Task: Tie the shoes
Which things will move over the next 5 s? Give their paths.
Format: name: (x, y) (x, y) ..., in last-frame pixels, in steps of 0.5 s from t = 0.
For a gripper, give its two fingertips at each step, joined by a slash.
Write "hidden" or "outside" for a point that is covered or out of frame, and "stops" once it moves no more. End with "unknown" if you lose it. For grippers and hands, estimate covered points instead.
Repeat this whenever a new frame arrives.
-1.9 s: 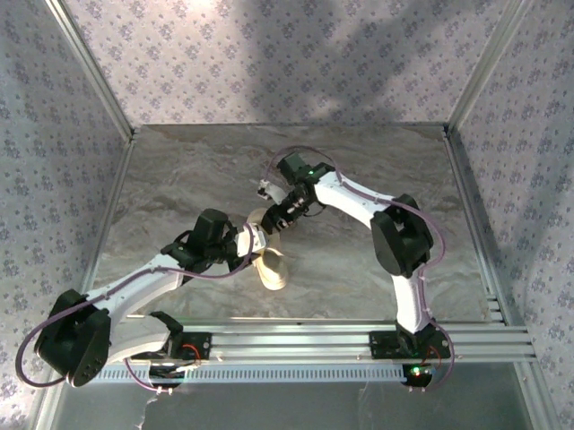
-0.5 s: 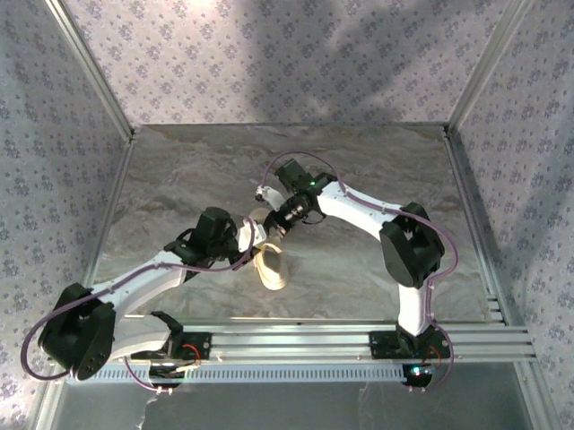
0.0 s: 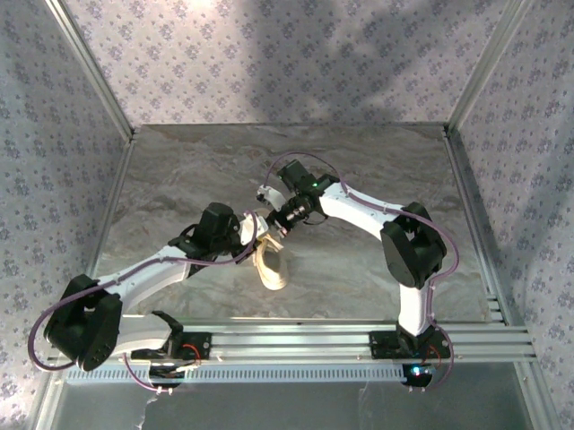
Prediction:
robot's left gripper: (261, 238)/(261, 238) (257, 232)/(260, 238) (257, 228)/(262, 239) (257, 228)/(262, 240) (258, 226)/(264, 240) (259, 225)/(264, 238) (262, 229)/(266, 239) stops
robot's right gripper: (265, 232)/(265, 232) (265, 232)/(265, 232) (265, 233)/(265, 233) (267, 236)/(267, 236) (267, 235)/(267, 235) (267, 236)/(267, 236) (267, 236)/(267, 236) (267, 238)/(267, 237) (272, 229)/(276, 224) (272, 224)/(279, 222) (268, 235)/(275, 232)

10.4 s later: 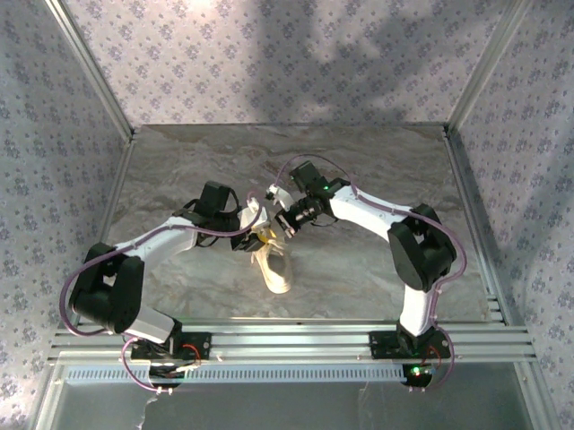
robot's right gripper: (270, 232)/(270, 232) (271, 233)/(271, 233) (271, 233)/(271, 233) (272, 233)/(272, 233) (272, 234)/(272, 234) (272, 234)/(272, 234) (272, 234)/(272, 234) (272, 234)/(272, 234) (273, 234)/(275, 232) (281, 221)/(286, 219) (276, 226)/(281, 226)

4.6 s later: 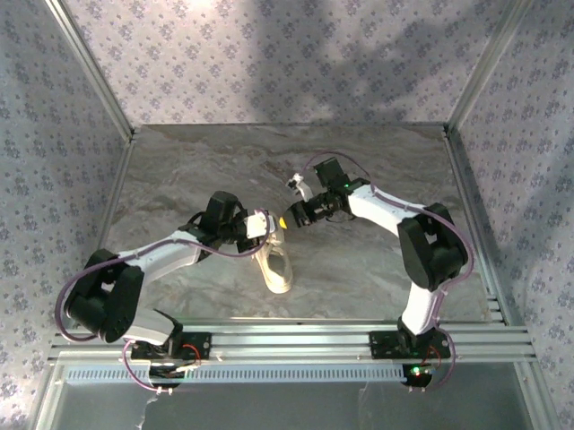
robot's right gripper: (281, 223)/(285, 222) (276, 227)/(280, 226) (273, 229)/(277, 229) (272, 231)/(275, 231) (272, 234)/(272, 234) (275, 227)/(275, 227) (278, 222)/(278, 222) (276, 224)/(281, 221) (275, 231)/(281, 229) (271, 232)/(274, 231) (273, 236)/(273, 236)

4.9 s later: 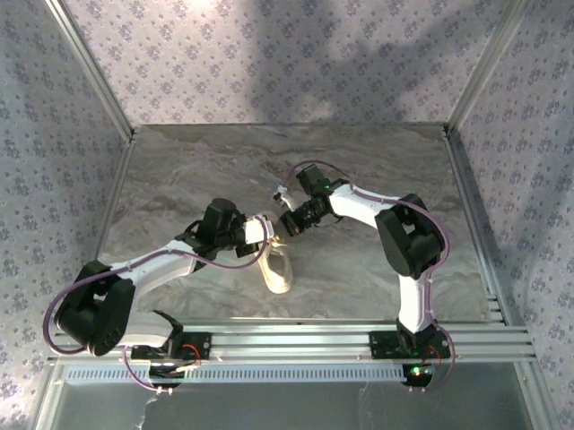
robot's left gripper: (267, 233)/(267, 233) (261, 224)/(265, 238) (242, 219)/(249, 238) (246, 234)/(249, 245) (249, 248)/(249, 249) (257, 253)/(257, 254) (284, 254)/(285, 254) (296, 252)/(297, 252) (281, 244)/(293, 254) (244, 224)/(257, 237) (236, 224)/(246, 240)
robot's right gripper: (273, 237)/(273, 237) (272, 230)/(272, 230) (272, 231)/(272, 231) (273, 231)/(273, 231) (272, 228)/(272, 228) (268, 223)/(268, 223) (261, 223)/(261, 223) (252, 223)/(252, 223) (254, 219)/(261, 214) (286, 217)/(297, 208) (283, 241)/(294, 233)

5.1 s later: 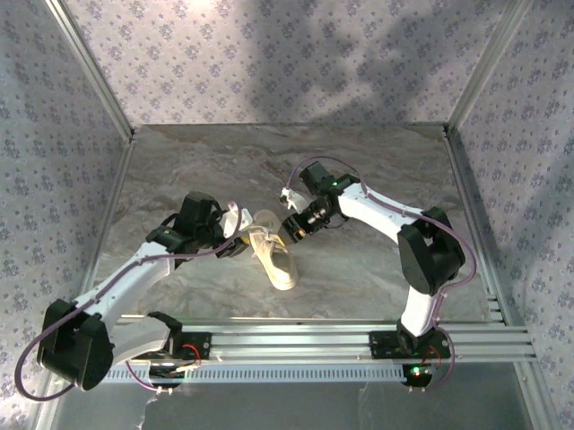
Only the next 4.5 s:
robot's left gripper: (238, 224)/(247, 240) (252, 220)/(255, 239) (257, 226)/(257, 240) (258, 230)/(258, 231) (261, 238)/(261, 238) (260, 236)/(261, 246) (258, 231)/(260, 245) (281, 224)/(282, 245) (292, 232)/(292, 243) (285, 229)/(285, 230)
robot's right gripper: (281, 241)/(293, 235) (278, 243)/(287, 241) (283, 245)/(287, 244) (291, 242)/(291, 242) (292, 238)/(292, 238) (288, 234)/(293, 232) (315, 224)/(321, 222) (301, 241)/(308, 236) (298, 238)/(304, 234) (295, 241)/(301, 234)

